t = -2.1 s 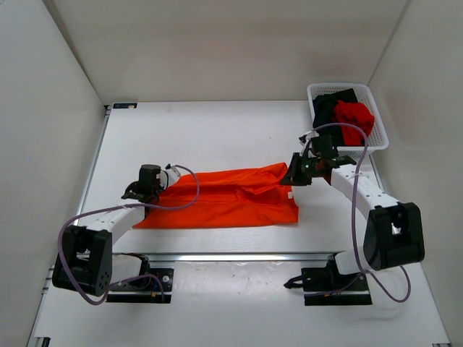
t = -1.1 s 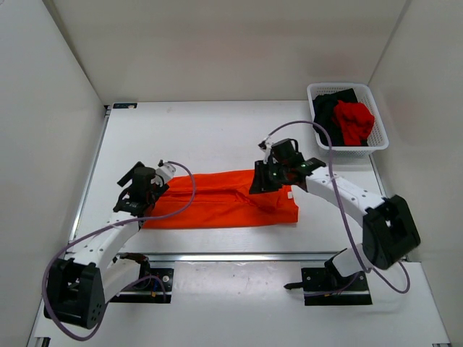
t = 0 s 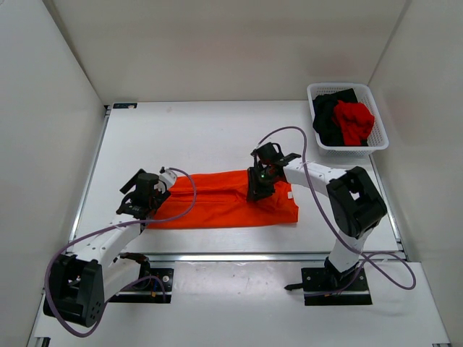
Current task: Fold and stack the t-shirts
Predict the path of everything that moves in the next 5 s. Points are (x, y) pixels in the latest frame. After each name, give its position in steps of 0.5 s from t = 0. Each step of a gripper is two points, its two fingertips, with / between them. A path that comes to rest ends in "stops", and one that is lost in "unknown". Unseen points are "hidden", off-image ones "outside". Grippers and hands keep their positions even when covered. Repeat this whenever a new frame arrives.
robot's left gripper: (128, 185)/(147, 199) (128, 184)/(146, 199) (128, 184)/(146, 198) (128, 185)/(146, 199) (127, 185)/(144, 199) (126, 172)/(145, 187) (130, 186)/(141, 201) (135, 188)/(138, 192) (137, 187)/(138, 189) (136, 185)/(137, 187) (136, 178)/(137, 180)
robot's right gripper: (248, 200)/(252, 200) (243, 200)/(247, 200) (242, 199)/(242, 199) (239, 205)/(239, 205) (236, 209)/(237, 209) (278, 172)/(283, 174) (278, 183)/(284, 185) (268, 210)/(274, 212) (264, 214)/(270, 217) (265, 217)/(265, 217) (269, 194)/(269, 194)

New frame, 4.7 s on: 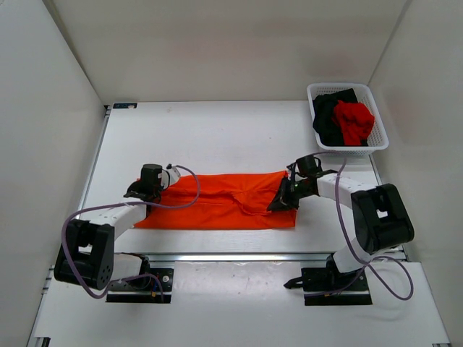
robot's left gripper: (136, 184)/(137, 186) (139, 173)/(141, 174) (140, 157)/(141, 158) (143, 181)/(144, 183) (145, 149)/(146, 150) (139, 167)/(140, 169) (141, 190)/(142, 192) (138, 185)/(139, 187) (131, 179)/(143, 199) (131, 162)/(148, 177) (132, 171)/(148, 186)
robot's right gripper: (268, 210)/(268, 210) (270, 183)/(270, 183) (275, 177)/(275, 177) (277, 193)/(277, 193) (278, 161)/(278, 161) (281, 183)/(281, 183) (281, 201)/(281, 201) (283, 199)/(283, 199) (283, 208)/(287, 212) (283, 171)/(283, 171) (282, 189)/(282, 189)

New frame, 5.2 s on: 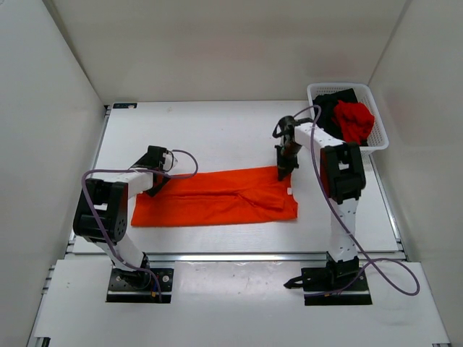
orange t-shirt: (216, 197) (216, 193) (215, 188) (215, 186) (214, 186) (214, 175) (216, 158) stops
robot's left gripper: (130, 175)/(145, 189) (130, 180)/(145, 196) (130, 181)/(148, 196) (115, 180)/(138, 187) (123, 188)/(145, 194) (125, 195)/(146, 201) (131, 192)/(152, 199) (130, 182)/(152, 185) (125, 181)/(148, 176) (129, 184)/(152, 179) (130, 184)/(153, 180)
robot's right gripper: (280, 179)/(280, 179) (274, 135)/(276, 135) (293, 161)/(300, 163) (287, 178)/(297, 186) (282, 172)/(288, 179) (277, 147)/(277, 147) (261, 106)/(272, 108) (221, 158)/(234, 155) (192, 202)/(204, 201) (194, 210)/(208, 212) (191, 211)/(203, 211)

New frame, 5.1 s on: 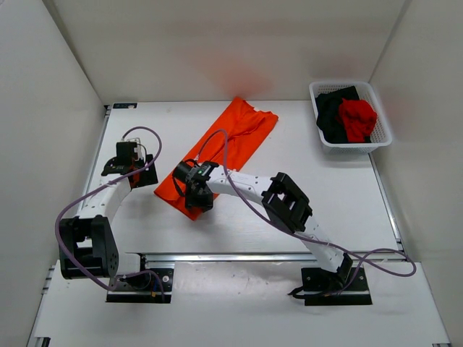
orange t-shirt: (216, 158) (230, 165) (240, 170) (242, 170) (243, 170) (244, 169) (243, 161) (242, 142) (243, 138) stops
robot's left gripper: (130, 184)/(153, 180) (139, 182)/(162, 181) (189, 191)/(207, 202) (203, 221)/(219, 223) (214, 224)/(224, 224) (217, 225)/(220, 225) (220, 205)/(220, 205) (222, 151)/(222, 151) (217, 144)/(217, 144) (221, 143)/(221, 142) (208, 131)/(224, 131)
robot's right gripper: (193, 211)/(202, 211) (224, 219)/(224, 219) (265, 227)/(274, 229) (264, 220)/(271, 224) (267, 229)/(274, 233) (268, 232)/(269, 232) (264, 201)/(264, 201) (265, 152)/(265, 152) (262, 135)/(262, 135) (262, 139)/(262, 139) (265, 121)/(271, 125)

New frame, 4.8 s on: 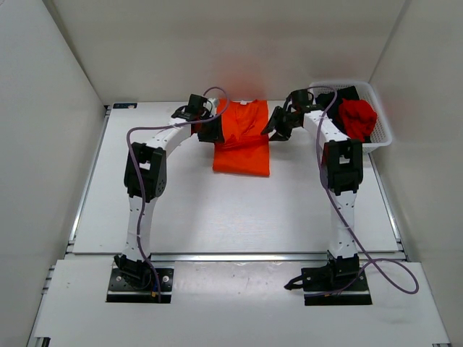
orange t-shirt: (242, 138) (242, 138) (242, 138) (242, 138) (242, 138) (242, 139) (240, 153) (234, 176) (234, 178) stops
robot's left gripper: (215, 140)/(225, 140) (198, 135)/(210, 135) (209, 166)/(221, 167) (209, 168)/(221, 169) (210, 167)/(220, 167) (218, 168)/(220, 168) (213, 187)/(214, 187) (197, 218)/(204, 218) (179, 201)/(190, 202) (167, 194)/(179, 194) (167, 193)/(179, 193)
robot's right gripper: (263, 134)/(269, 138) (269, 152)/(277, 156) (263, 161)/(270, 166) (262, 167)/(269, 172) (261, 168)/(268, 173) (264, 173)/(264, 174) (264, 191)/(264, 191) (264, 220)/(267, 222) (251, 198)/(251, 198) (228, 195)/(228, 195) (224, 189)/(224, 189)

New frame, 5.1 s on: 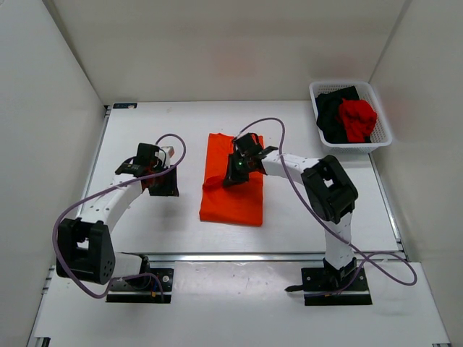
orange t-shirt: (233, 180) (233, 180) (233, 180) (233, 180) (233, 180) (231, 180) (230, 177) (229, 174) (228, 169) (229, 160) (231, 153)
robot's left gripper: (167, 194)/(179, 194) (176, 196)/(189, 197) (192, 208)/(207, 210) (198, 216)/(206, 216) (200, 218)/(208, 216) (203, 218)/(204, 218) (199, 219)/(200, 219) (195, 205)/(197, 204) (201, 162)/(203, 161) (206, 143)/(208, 142) (211, 133)/(213, 132)
robot's right gripper: (224, 185)/(224, 185) (229, 168)/(231, 168) (257, 215)/(265, 218) (254, 219)/(261, 223) (255, 221)/(261, 225) (257, 223)/(257, 223) (255, 211)/(255, 211) (254, 196)/(254, 196) (252, 170)/(252, 170) (255, 149)/(255, 149) (257, 139)/(257, 139)

